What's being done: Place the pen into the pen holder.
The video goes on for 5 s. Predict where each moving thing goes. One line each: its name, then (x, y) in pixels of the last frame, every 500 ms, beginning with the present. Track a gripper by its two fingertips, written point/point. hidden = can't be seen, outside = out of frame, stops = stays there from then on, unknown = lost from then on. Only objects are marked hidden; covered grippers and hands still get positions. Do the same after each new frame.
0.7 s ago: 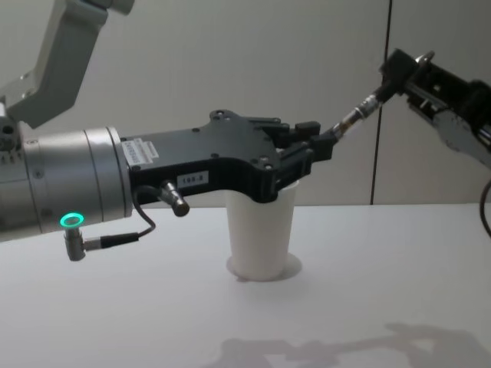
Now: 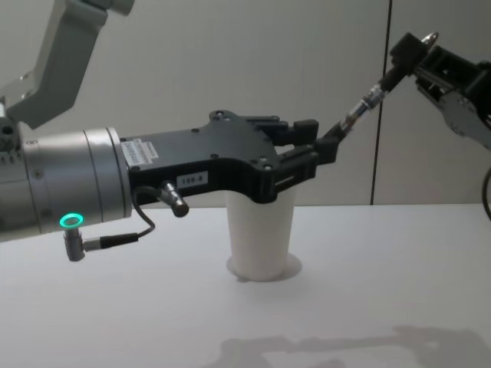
black and silver pen: (373, 98) (367, 101) (365, 100) (376, 86) (379, 75) (353, 81) (327, 87) (298, 96) hidden hidden hidden
left gripper: (334, 148)/(315, 130) (346, 157)/(306, 123) (355, 165)/(299, 117) stops
right gripper: (398, 46)/(404, 44) (390, 47)/(398, 45) (386, 45)/(395, 43) (393, 30)/(402, 29) (393, 20)/(402, 20) (364, 29)/(373, 30) (334, 39)/(343, 40) (301, 54)/(310, 54) (278, 66)/(295, 64) (264, 75)/(294, 70) (250, 83)/(293, 76)

